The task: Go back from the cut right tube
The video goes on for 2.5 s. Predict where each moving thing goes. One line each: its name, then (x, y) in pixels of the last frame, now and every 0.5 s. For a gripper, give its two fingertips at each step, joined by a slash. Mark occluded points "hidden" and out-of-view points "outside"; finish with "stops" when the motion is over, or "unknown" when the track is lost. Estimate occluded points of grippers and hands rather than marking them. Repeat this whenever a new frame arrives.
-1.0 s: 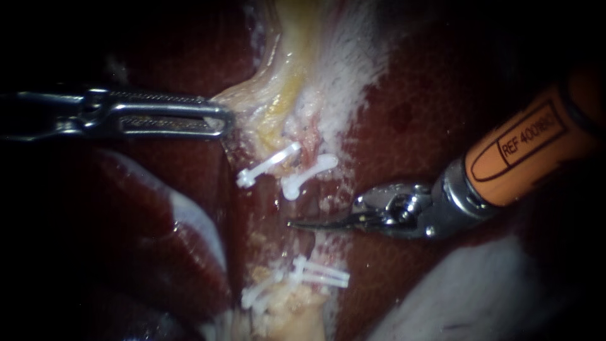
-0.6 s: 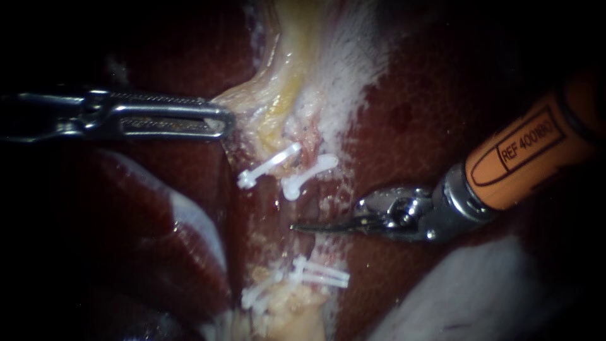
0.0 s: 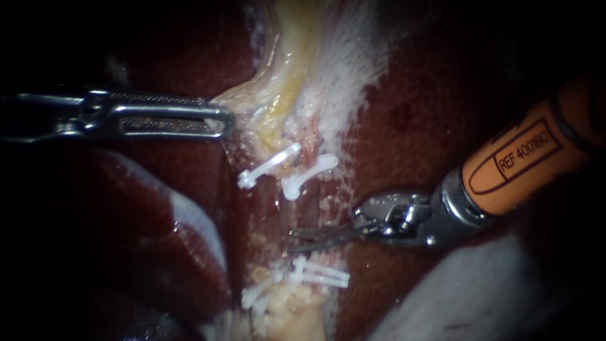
white surgical clip: (268, 166) (268, 167) (266, 168) (276, 172) (286, 177) (295, 181)
left gripper: (230, 116)/(231, 126) (230, 117)/(231, 127) (227, 117)/(228, 128) (237, 128)/(238, 139) (247, 140)/(248, 149) (258, 151)/(259, 160)
right gripper: (289, 232)/(287, 250) (298, 227)/(300, 253) (349, 201)/(365, 247) (358, 193)/(375, 241) (366, 185)/(385, 235) (374, 177)/(395, 228)

